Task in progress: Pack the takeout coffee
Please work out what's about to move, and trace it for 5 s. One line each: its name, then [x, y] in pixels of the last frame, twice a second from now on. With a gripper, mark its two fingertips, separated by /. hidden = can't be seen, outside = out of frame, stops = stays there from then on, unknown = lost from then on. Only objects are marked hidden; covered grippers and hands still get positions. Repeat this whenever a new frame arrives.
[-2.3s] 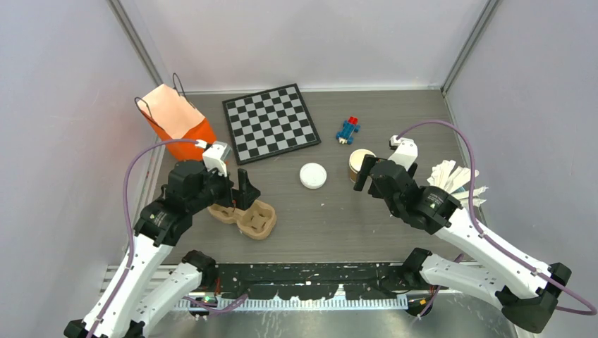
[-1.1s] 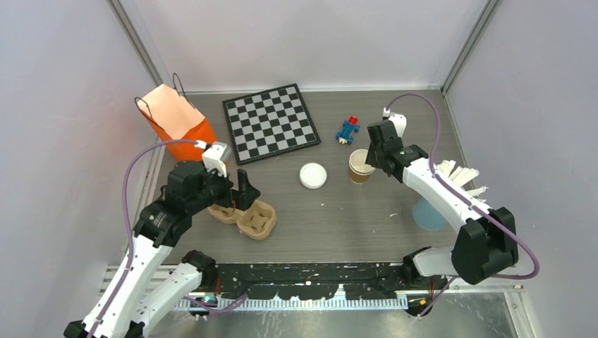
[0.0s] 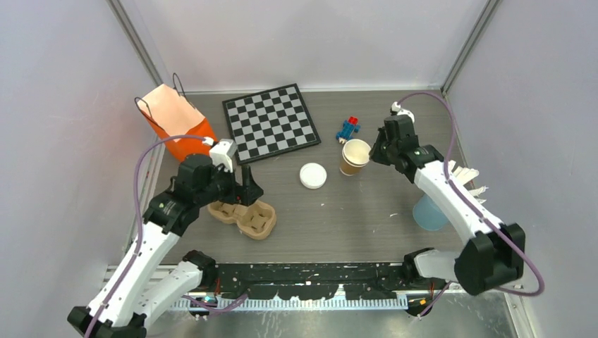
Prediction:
brown paper cup (inner): [355, 156] [354, 162] [353, 165] [357, 163] [364, 164] [367, 170] [356, 183] [333, 201] [317, 214] stops
brown paper cup (outer): [353, 159] [351, 165] [344, 174] [336, 182] [339, 182] [346, 181] [352, 181] stops
robot's left gripper: [240, 186]/[263, 190] [304, 170]/[316, 167] [330, 163]/[338, 160] [329, 166]/[338, 164] [320, 172]/[330, 170] [333, 176]/[338, 176] [331, 169]/[346, 166] [277, 144]/[303, 144] [279, 169]/[296, 170] [293, 168]/[301, 168] [297, 166]/[303, 166]
robot's right gripper: [372, 154]/[372, 154] [370, 164]/[370, 164] [370, 166]/[370, 166] [374, 165]/[374, 165] [387, 163]/[387, 163] [396, 168]/[396, 168] [377, 180]/[377, 180] [337, 201]/[337, 201] [330, 205]/[335, 204] [332, 194]/[344, 193] [333, 194]/[348, 192]

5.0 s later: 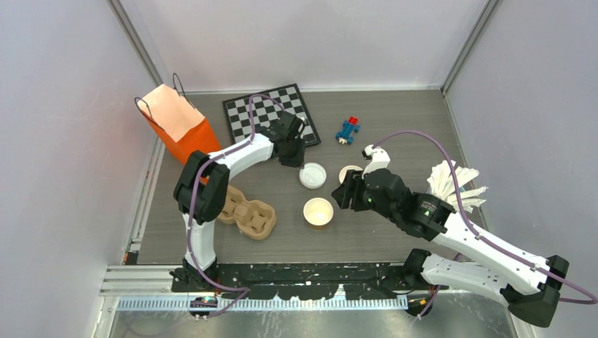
white plastic cup lid: [313, 175] [313, 175] [313, 175] [313, 175] [313, 175] [313, 175] [313, 175] [313, 171] [313, 165] [309, 156] [309, 170]
robot's left gripper: [297, 166]/[303, 166] [298, 167]/[303, 167] [301, 168]/[301, 169] [301, 164]/[301, 164] [299, 159]/[304, 160] [298, 167]/[303, 167] [299, 169]/[302, 170] [301, 170]/[301, 170] [299, 161]/[300, 161] [297, 154]/[297, 154] [296, 168]/[297, 168]
robot's right gripper: [333, 194]/[348, 192] [334, 194]/[348, 192] [334, 194]/[349, 192] [334, 195]/[348, 194] [333, 196]/[347, 194] [333, 196]/[347, 194] [333, 196]/[348, 194] [334, 197]/[348, 195] [328, 195]/[343, 193] [327, 182]/[342, 179] [327, 160]/[338, 161]

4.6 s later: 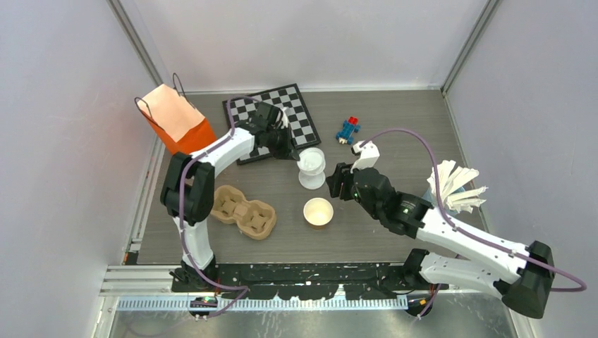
white plastic cup lid: [311, 160] [310, 169] [311, 168] [312, 166] [312, 166] [313, 168] [316, 169] [316, 172] stops
robot's left gripper: [298, 158]/[298, 158] [298, 166]/[298, 166] [299, 165]/[300, 165] [298, 166]/[302, 165] [292, 155]/[301, 156] [313, 188]/[315, 203] [316, 186]/[316, 205] [316, 185]/[315, 206] [315, 184]/[315, 205] [315, 185]/[314, 199] [312, 183]/[314, 189]
robot's right gripper: [328, 178]/[342, 176] [323, 160]/[333, 161] [320, 161]/[329, 162] [324, 161]/[324, 161] [326, 155]/[327, 155] [327, 166]/[327, 166] [328, 171]/[329, 171] [328, 173]/[329, 173] [327, 175]/[327, 175] [324, 179]/[324, 179] [325, 172]/[333, 174]

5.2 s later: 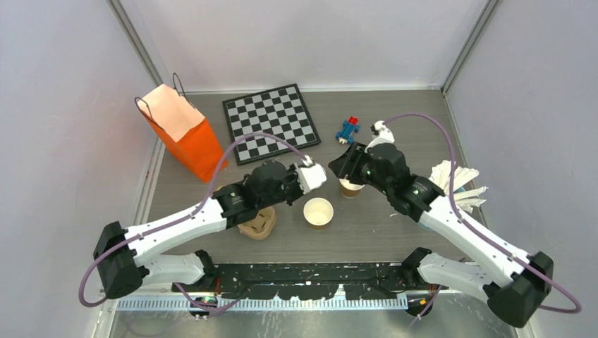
white plastic cup lid: [313, 175] [308, 167] [306, 166] [308, 170] [311, 175] [317, 180] [333, 184] [321, 207] [319, 211] stops
robot's left gripper: [308, 179]/[310, 184] [306, 166]/[310, 169] [306, 162]/[309, 164] [309, 168]/[312, 170] [311, 170]/[313, 172] [285, 159]/[309, 169] [257, 171]/[281, 175] [248, 180]/[270, 185] [246, 186]/[268, 191] stops
robot's right gripper: [330, 165]/[343, 167] [320, 161]/[335, 148] [302, 192]/[315, 165] [303, 188]/[319, 160] [304, 189]/[319, 163] [313, 195]/[329, 173] [330, 192]/[353, 184] [316, 211]/[340, 205] [312, 215]/[335, 208] stops

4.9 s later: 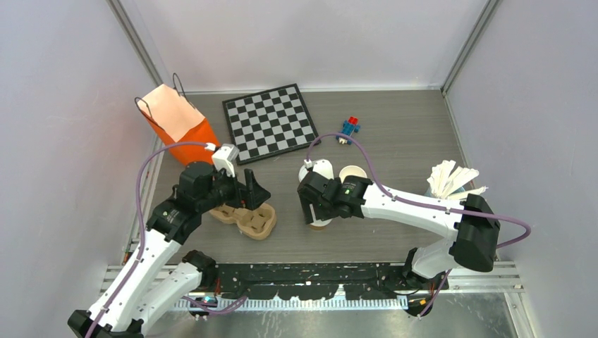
robot's left gripper: [248, 188]/[269, 193] [250, 189]/[271, 194] [252, 191]/[272, 196] [265, 193]/[282, 196] [276, 195]/[289, 196] [293, 201]/[303, 202] [302, 206]/[311, 207] [305, 210]/[315, 211] [302, 206]/[315, 209] [304, 207]/[311, 208] [303, 213]/[312, 214]
robot's right gripper: [309, 216]/[332, 209] [309, 216]/[334, 209] [308, 216]/[333, 209] [307, 216]/[333, 209] [314, 205]/[334, 200] [321, 198]/[332, 197] [320, 196]/[327, 196] [326, 202]/[335, 201] [324, 203]/[330, 203] [319, 207]/[323, 207] [316, 207]/[320, 207]

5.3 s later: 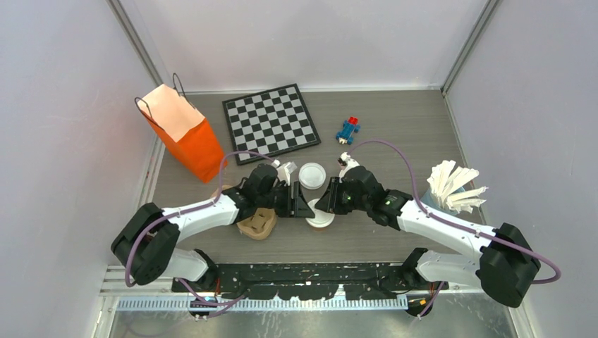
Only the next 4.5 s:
robot's left gripper: [305, 215]/[314, 215] [309, 214]/[315, 214] [310, 214]/[316, 214] [311, 214]/[317, 214] [311, 214]/[318, 215] [309, 213]/[316, 214] [309, 213]/[316, 213] [297, 213]/[311, 214] [297, 204]/[310, 207] [303, 204]/[313, 207]
robot's right gripper: [316, 207]/[321, 207] [318, 200]/[326, 200] [329, 206]/[340, 207] [333, 213]/[341, 215] [333, 214]/[339, 216] [330, 210]/[334, 212] [329, 207]/[335, 208] [326, 208]/[332, 207] [321, 204]/[328, 203] [326, 206]/[340, 205]

